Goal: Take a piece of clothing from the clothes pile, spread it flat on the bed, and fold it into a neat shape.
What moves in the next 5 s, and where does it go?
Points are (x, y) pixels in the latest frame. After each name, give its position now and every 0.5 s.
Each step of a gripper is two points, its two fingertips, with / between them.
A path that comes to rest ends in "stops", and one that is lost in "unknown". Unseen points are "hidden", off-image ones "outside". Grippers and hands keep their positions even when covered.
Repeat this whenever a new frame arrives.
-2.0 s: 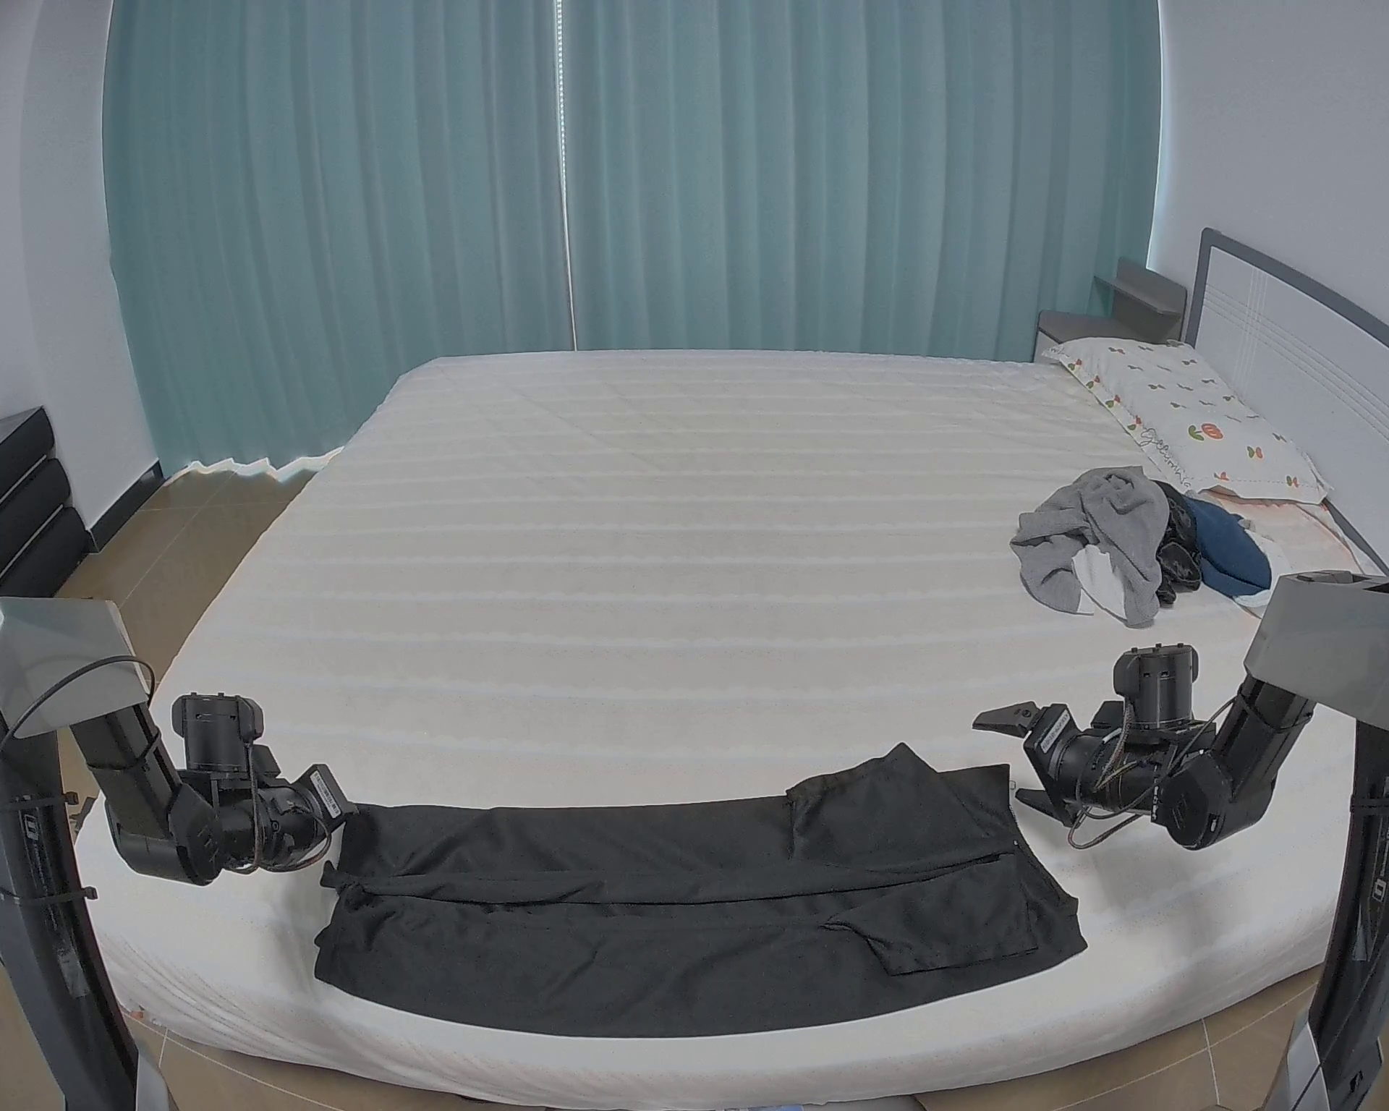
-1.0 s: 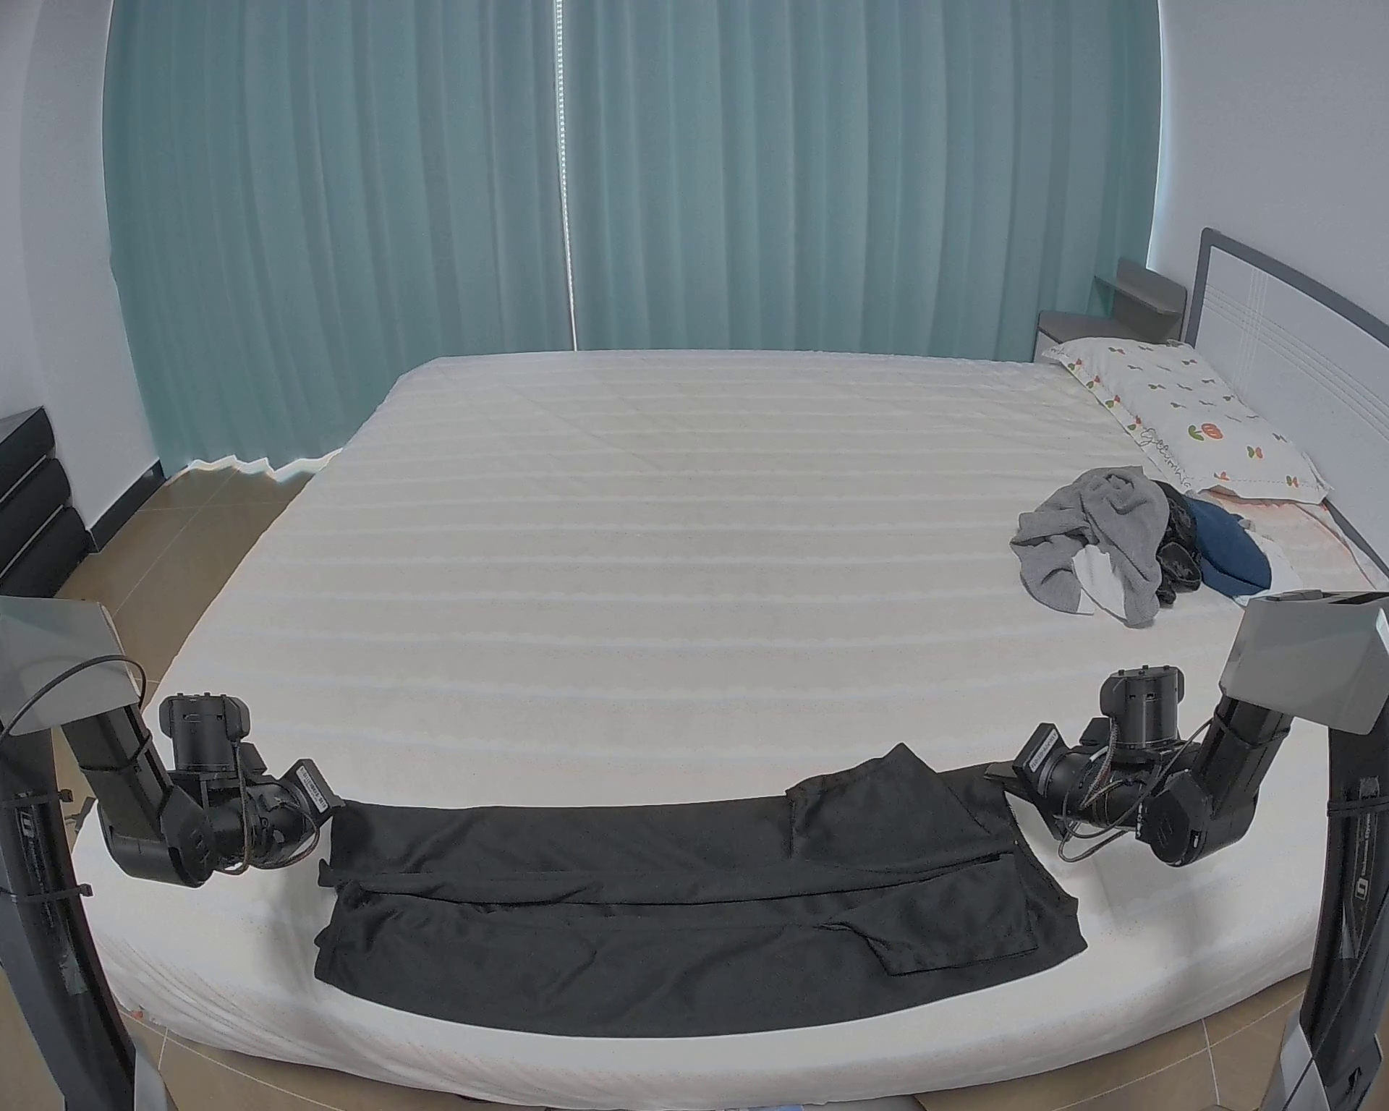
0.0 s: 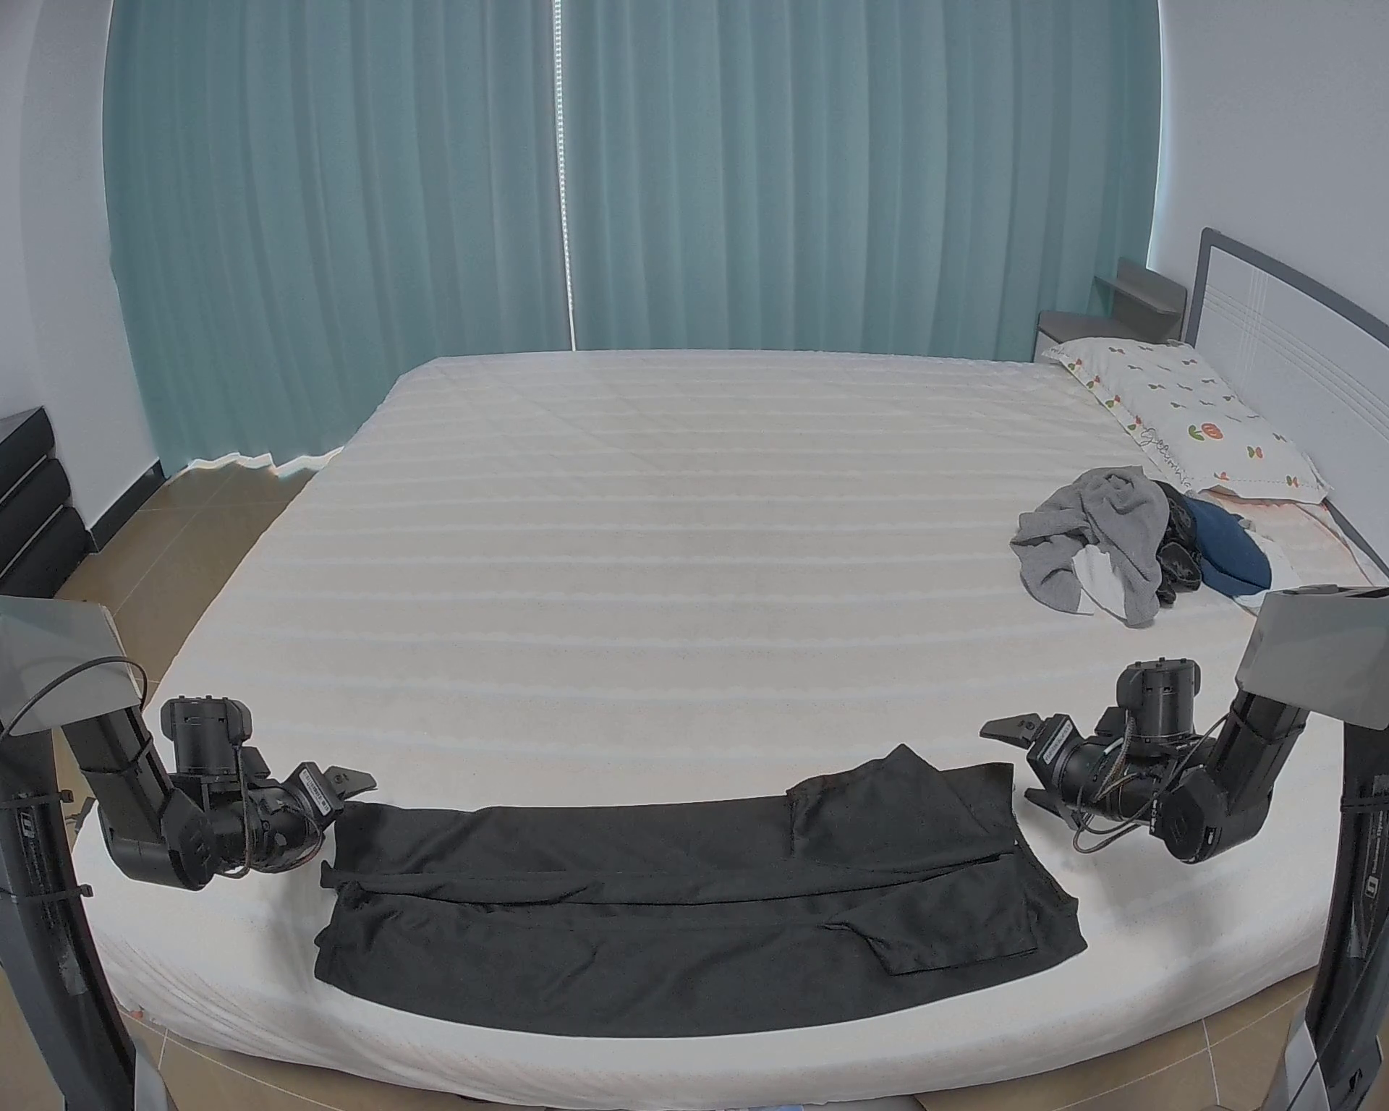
robot's left gripper: (322, 835)/(374, 781) (332, 830)/(378, 770) (332, 832)/(378, 772) (332, 832)/(378, 773) (332, 832)/(378, 773) (332, 832)/(378, 772) (320, 851)/(374, 799) (330, 882)/(390, 838) (341, 840)/(345, 837) (335, 801)/(339, 797) (334, 796)/(338, 792)
robot's right gripper: (988, 716)/(1031, 777) (914, 756)/(981, 785) (891, 758)/(960, 782) (932, 794)/(940, 796) (962, 802)/(966, 804) (970, 822)/(975, 823) (943, 789)/(1011, 814) (959, 779)/(1027, 833) (929, 785)/(992, 862) (904, 781)/(966, 857) (907, 768)/(966, 848)

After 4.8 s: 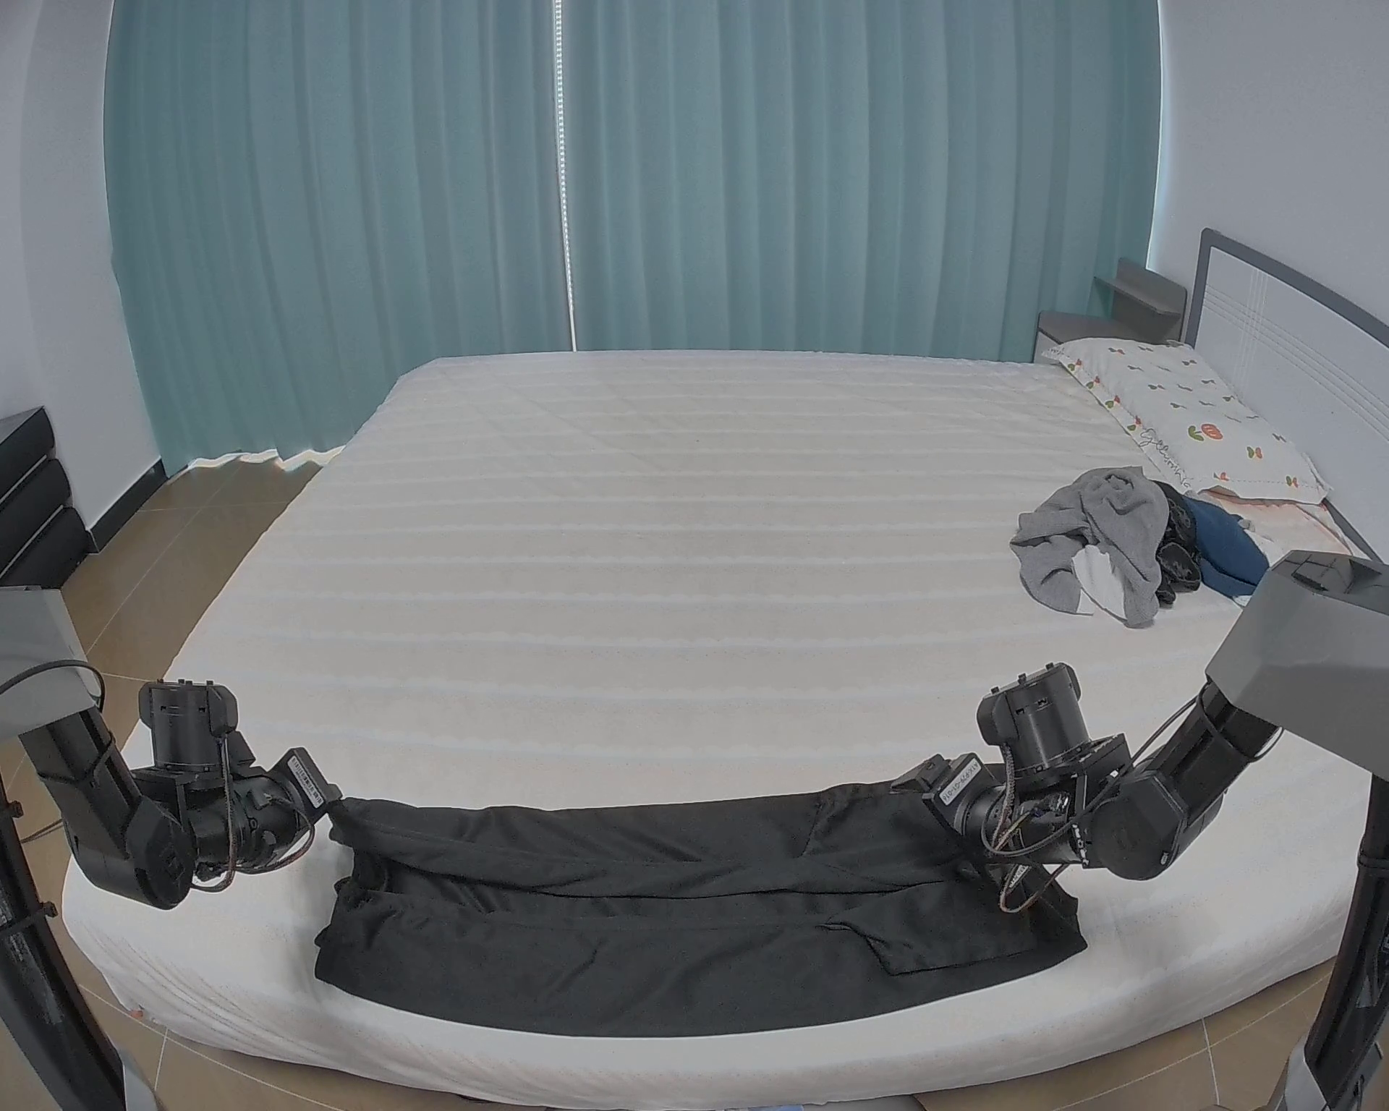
black shirt: (708, 900) (708, 900) (708, 900) (708, 900) (708, 900) (708, 900) (700, 888) (692, 872) (693, 877) (701, 895) (703, 902)
robot's left gripper: (334, 797)/(338, 793) (333, 794)/(337, 790) (334, 793)/(338, 790) (332, 790)/(336, 786) (332, 790)/(335, 786) (332, 790)/(335, 786) (331, 788)/(335, 784) (322, 725)/(326, 722) (296, 673)/(299, 669) (301, 798)/(305, 796) (310, 857)/(315, 855)
robot's right gripper: (903, 773)/(962, 851) (903, 785)/(964, 863) (917, 812)/(946, 848) (941, 816)/(944, 821) (945, 776)/(1013, 841) (966, 784)/(1034, 845) (986, 823)/(997, 832) (1000, 737)/(1004, 741) (1003, 694)/(1007, 698) (1013, 784)/(1017, 788) (1008, 832)/(1012, 834)

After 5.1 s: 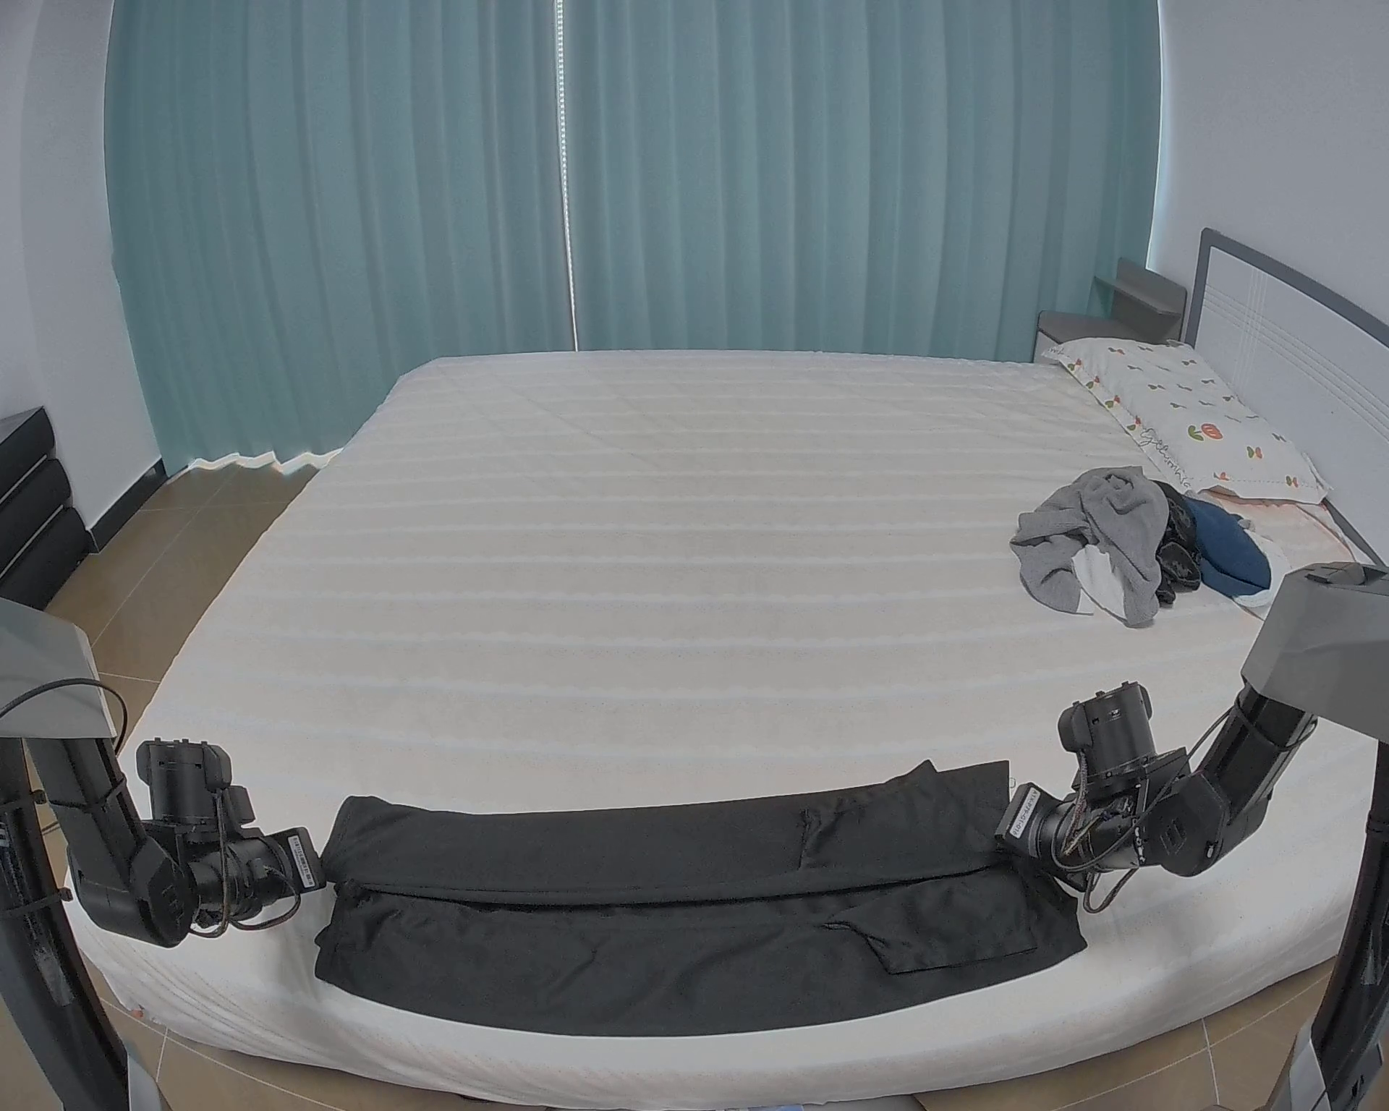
black shirt: (703, 903) (704, 903) (705, 903) (705, 903) (705, 903) (705, 902) (704, 901) (703, 900) (702, 889) (701, 868) (701, 851)
robot's left gripper: (310, 862)/(315, 861) (311, 882)/(324, 880) (272, 876)/(350, 860) (285, 817)/(351, 773) (323, 817)/(383, 769) (357, 808)/(361, 805) (349, 802)/(352, 798) (334, 811)/(363, 785) (310, 837)/(368, 781) (316, 861)/(374, 818) (337, 873)/(401, 848)
robot's right gripper: (1007, 834)/(1011, 837) (1002, 840)/(1015, 847) (989, 780)/(1057, 834) (1013, 756)/(1061, 832) (1031, 771)/(1063, 852) (1033, 787)/(1064, 869) (1033, 794)/(1064, 876) (1030, 799)/(1061, 880) stops

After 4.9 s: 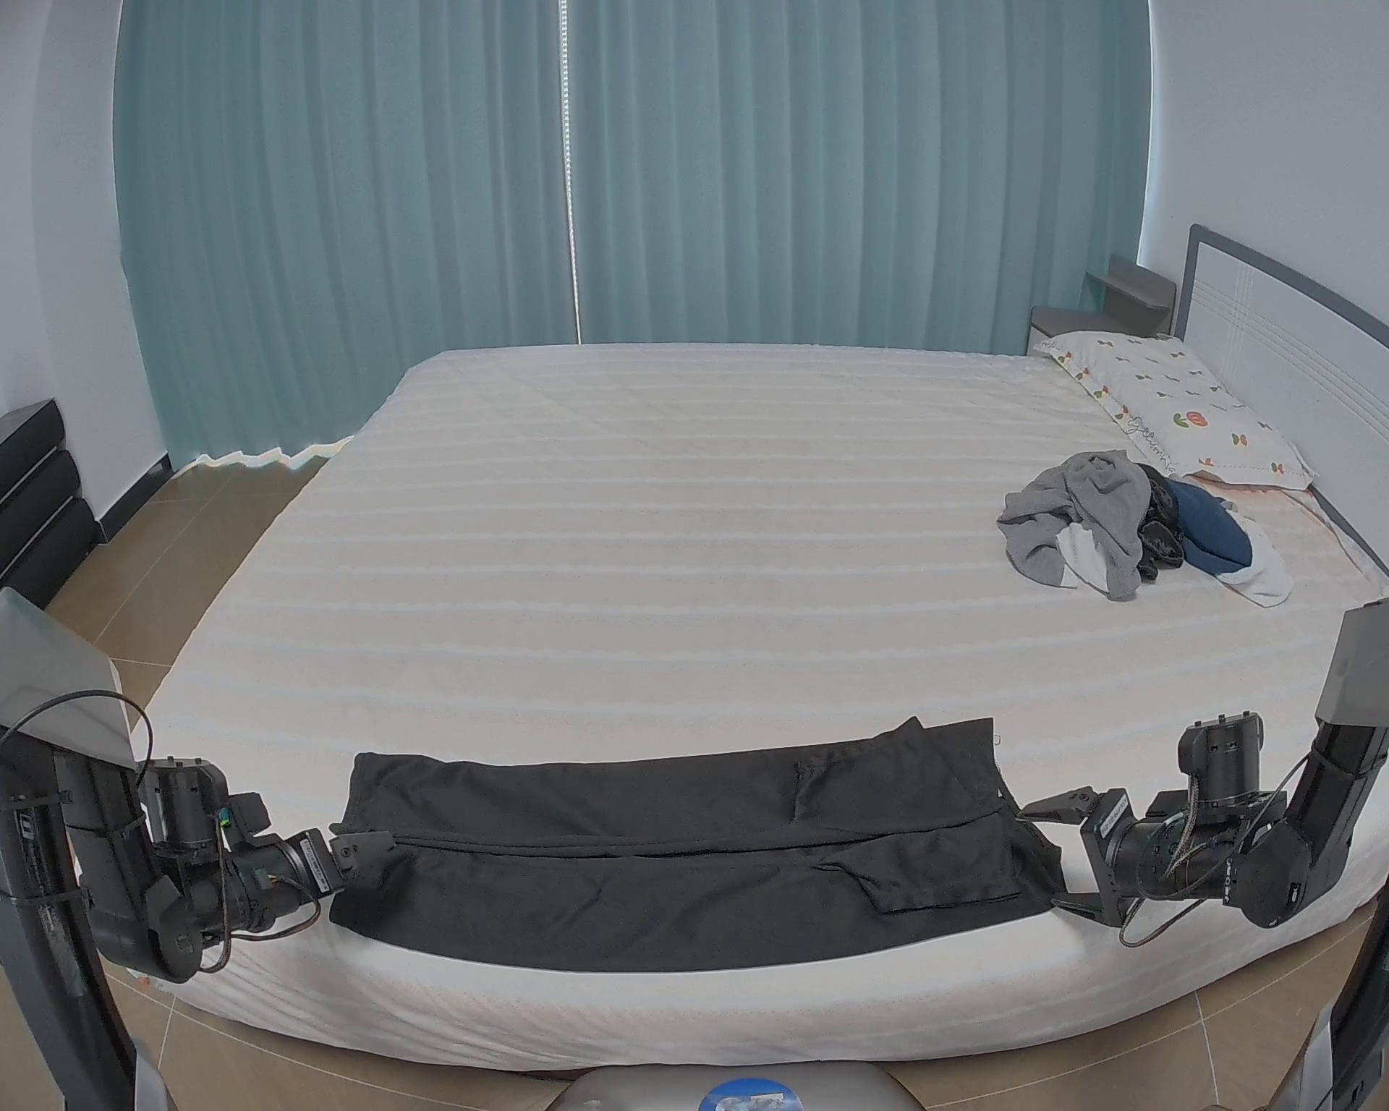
robot's left gripper: (332, 870)/(396, 844) (356, 864)/(370, 858) (342, 862)/(346, 860) (322, 875)/(367, 850) (323, 903)/(382, 875) (335, 906)/(338, 904) (323, 918)/(327, 917) (321, 927)/(328, 924) (286, 895)/(342, 857) (307, 810)/(363, 771) (334, 829)/(402, 808)

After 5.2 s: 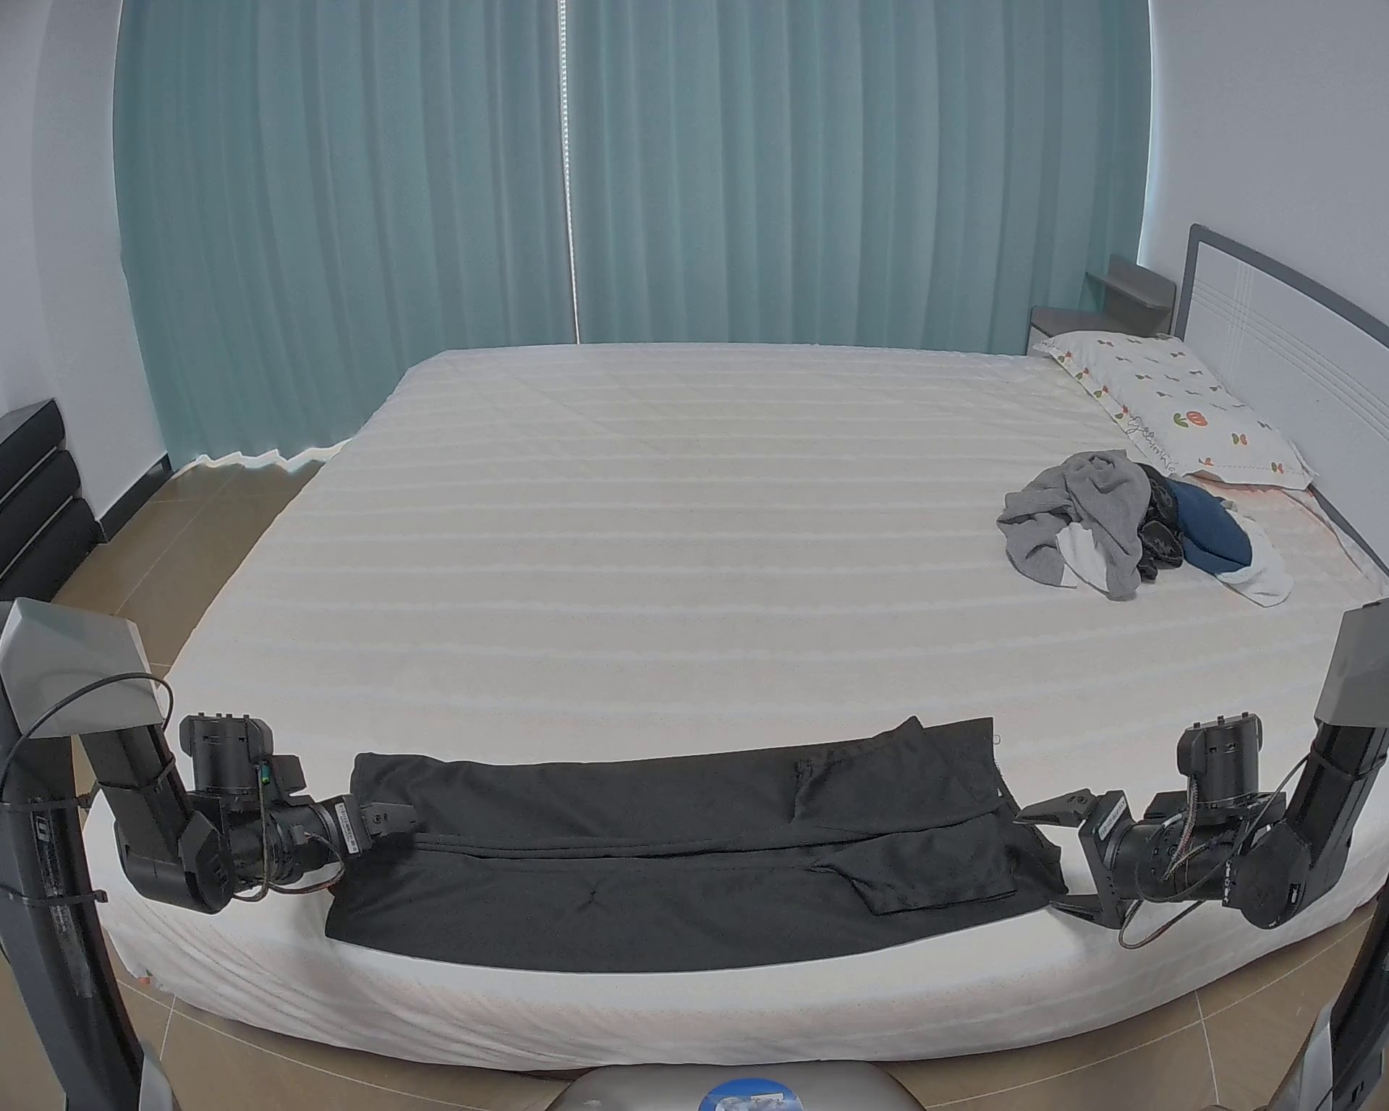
black shirt: (699, 851) (699, 851) (699, 850) (699, 835) (692, 816) (661, 815) (609, 812) (555, 807) (526, 813) (523, 823) (525, 825)
robot's left gripper: (342, 834)/(412, 814) (385, 834)/(396, 831) (386, 831)/(391, 829) (387, 814)/(392, 812) (397, 786)/(402, 784) (429, 779)/(435, 776) (488, 764)/(495, 761) (570, 745)/(577, 742) (608, 763)/(627, 756) (578, 771)/(676, 727) (483, 755)/(559, 682)
robot's right gripper: (1024, 808)/(1055, 889) (1023, 809)/(1055, 889) (1024, 810)/(1055, 890) (1025, 805)/(1055, 885) (1025, 807)/(1055, 887) (1025, 807)/(1055, 887) (1025, 807)/(1055, 887) (1025, 808)/(1055, 888) (1025, 809)/(1055, 888) (1024, 810)/(1055, 889) (992, 808)/(1031, 884)

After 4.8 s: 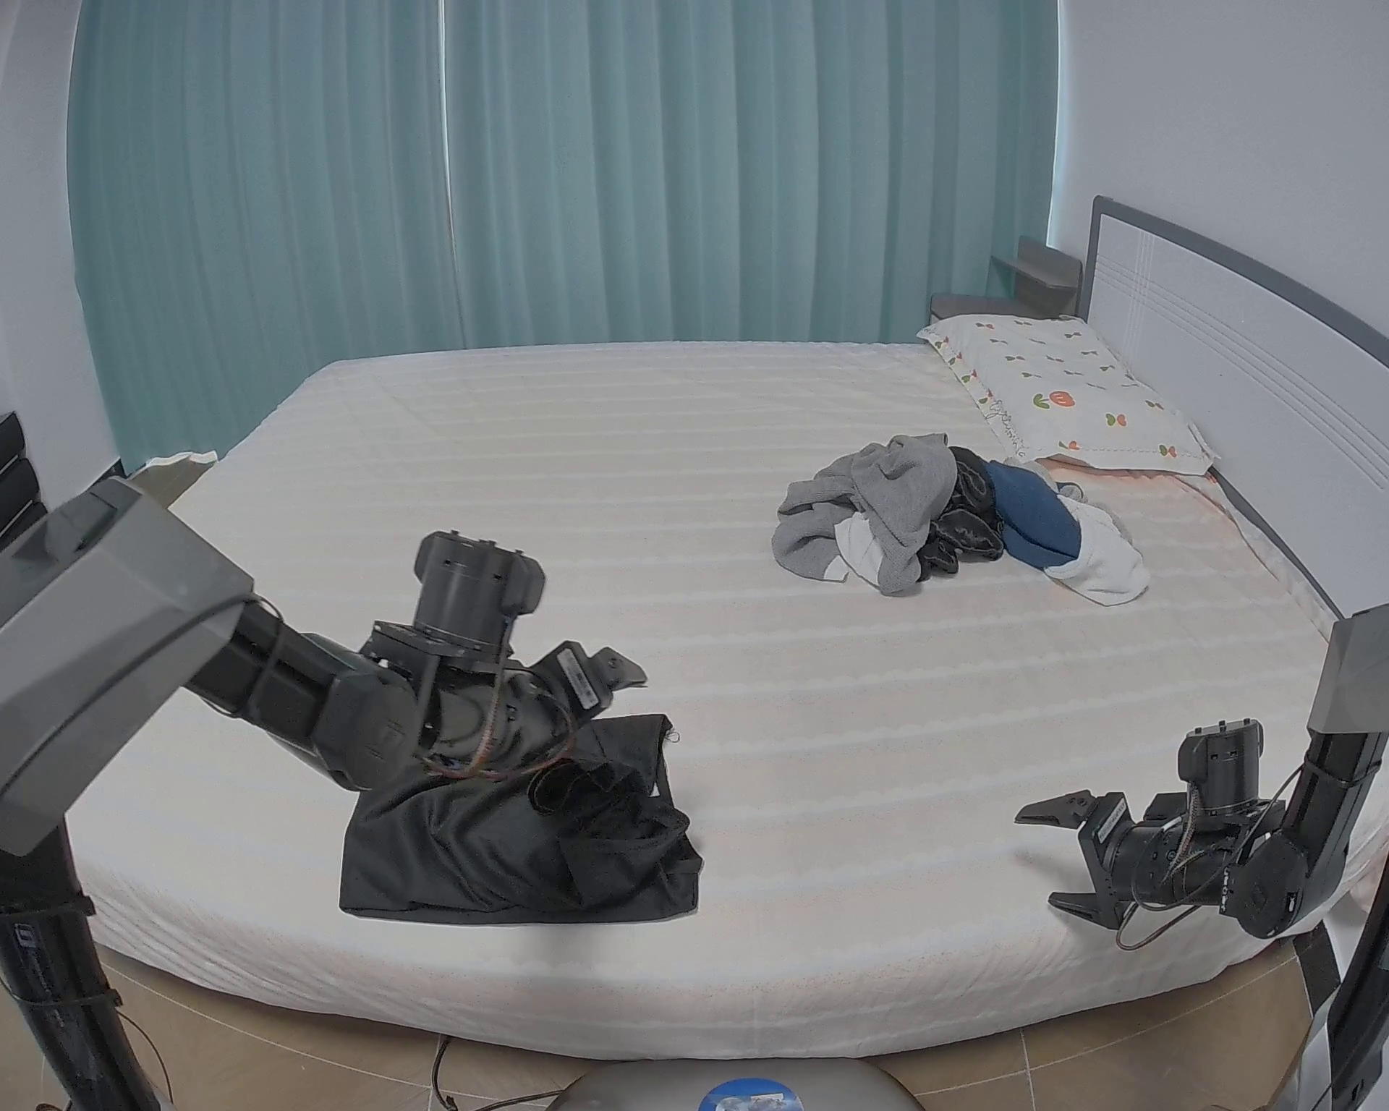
black shirt: (523, 825) (527, 825) (610, 827) (713, 830) (764, 839) (770, 844) (771, 848) (773, 865) stops
robot's left gripper: (535, 742)/(623, 676) (428, 766)/(485, 685) (408, 798)/(455, 718) (411, 815)/(457, 736) stops
robot's right gripper: (1019, 807)/(1051, 886) (952, 817)/(1009, 883) (863, 788)/(953, 835) (816, 819)/(918, 853) (848, 832)/(952, 856) (947, 847)/(1042, 871) (953, 815)/(1042, 852) (826, 823)/(923, 865) (755, 822)/(851, 862) (793, 707)/(870, 761) (854, 713)/(927, 769)

